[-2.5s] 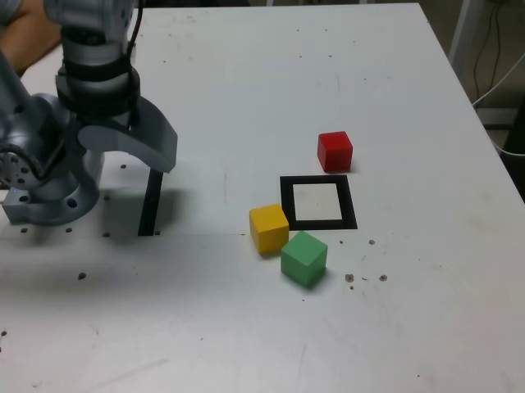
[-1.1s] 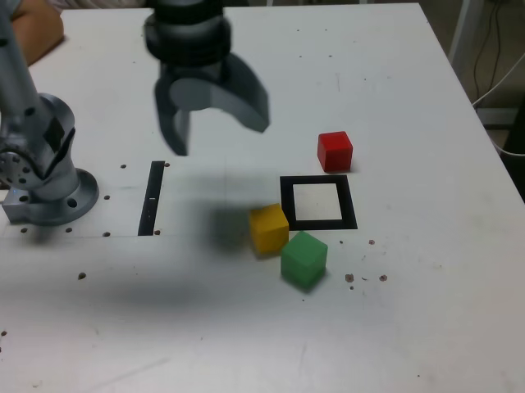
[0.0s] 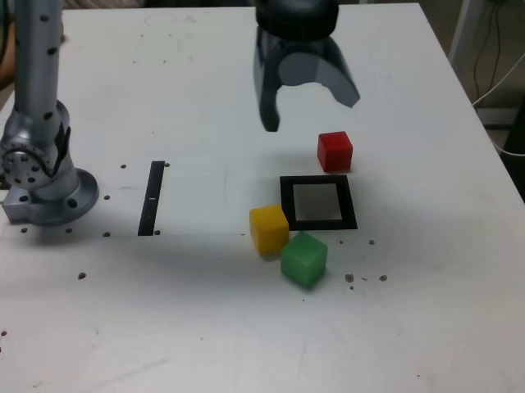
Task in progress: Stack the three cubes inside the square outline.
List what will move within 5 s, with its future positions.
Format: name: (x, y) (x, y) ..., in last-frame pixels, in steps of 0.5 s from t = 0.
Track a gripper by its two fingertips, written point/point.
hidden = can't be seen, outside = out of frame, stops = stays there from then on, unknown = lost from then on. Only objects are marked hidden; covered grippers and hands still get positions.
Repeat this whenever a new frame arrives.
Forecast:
red cube: (335, 151) (335, 151) (335, 151) (335, 151) (335, 151) (332, 152) (331, 147) (313, 136) (317, 164) (313, 191) (316, 191)
gripper: (345, 122)/(275, 120) (360, 134)/(295, 130) (365, 152)/(307, 148) (360, 157)/(316, 153) (350, 161)/(315, 158) (341, 160)/(321, 158) (338, 154)/(320, 152) (320, 145)/(299, 141) (325, 172)/(304, 169) (319, 198)/(299, 195) (332, 201)/(303, 197)

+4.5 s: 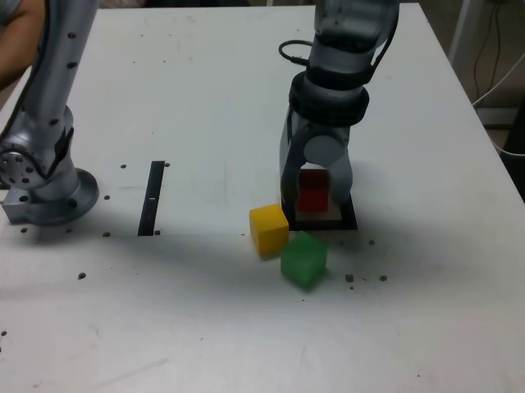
green cube: (304, 259) (304, 259) (304, 259) (304, 259) (304, 259) (304, 259) (304, 259) (305, 260) (307, 262) (305, 262) (287, 256)
gripper: (319, 198)/(299, 195) (332, 201)/(303, 197) (368, 201)/(298, 191) (361, 172)/(287, 164) (294, 171)/(211, 158) (295, 221)/(215, 219) (299, 235)/(225, 232) (298, 239)/(234, 237) (301, 244)/(240, 243) (295, 240)/(234, 239) (288, 196)/(214, 198)

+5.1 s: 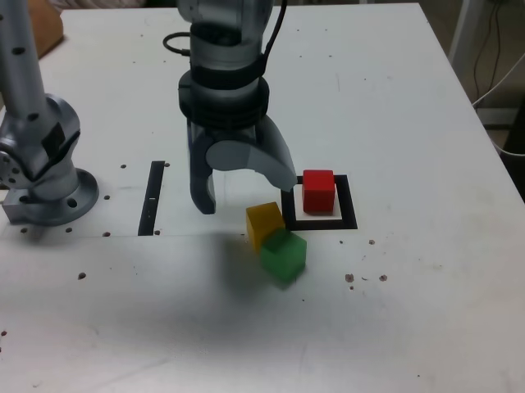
yellow cube: (266, 226) (266, 226) (266, 226) (266, 226) (265, 227) (260, 226) (256, 206) (273, 160) (292, 152) (310, 154) (319, 159)
gripper: (287, 196)/(213, 198) (290, 220)/(221, 219) (292, 241)/(228, 239) (290, 239)/(232, 238) (282, 241)/(240, 240) (281, 240)/(243, 239) (271, 225)/(239, 225) (285, 172)/(256, 170) (314, 161)/(286, 155) (325, 174)/(297, 170) (331, 175)/(304, 172)

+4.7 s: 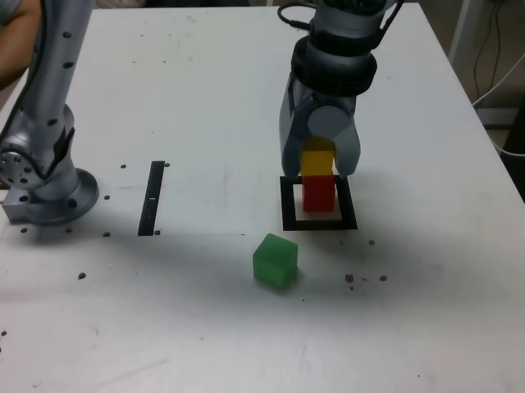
yellow cube: (317, 155) (321, 162) (323, 165) (319, 167) (316, 169) stops
gripper: (328, 172)/(301, 168) (332, 179)/(304, 175) (341, 184)/(308, 179) (342, 189)/(304, 183) (360, 190)/(291, 179) (365, 179)/(294, 169) (360, 170)/(281, 161) (327, 188)/(247, 177) (332, 186)/(254, 191) (295, 226)/(213, 219) (304, 257)/(224, 252)

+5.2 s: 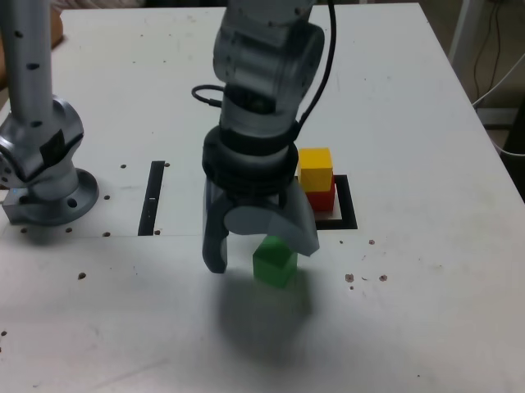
green cube: (275, 260) (275, 260) (275, 260) (271, 262) (268, 262) (267, 259) (272, 243) (275, 184) (286, 141) (302, 131) (311, 139)
gripper: (303, 259)/(224, 254) (312, 275)/(236, 268) (309, 277)/(242, 271) (301, 277)/(241, 272) (297, 281)/(251, 279) (281, 273)/(252, 272) (274, 262)/(254, 261) (280, 195)/(259, 195) (292, 151)/(271, 150) (307, 146)/(287, 145) (312, 155)/(292, 154)

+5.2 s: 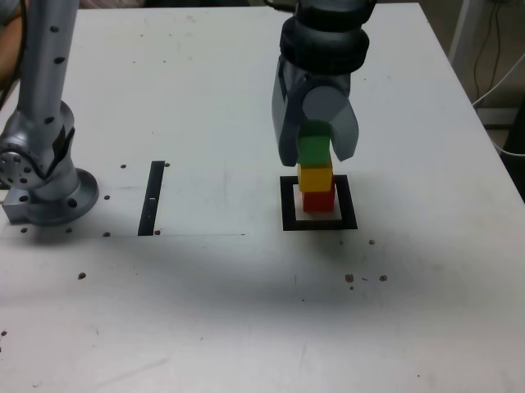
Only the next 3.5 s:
gripper: (317, 157)/(298, 156) (324, 161)/(301, 160) (367, 159)/(297, 157) (373, 142)/(297, 141) (353, 130)/(272, 127) (299, 116)/(216, 109) (229, 131)/(149, 117) (203, 168)/(126, 152)

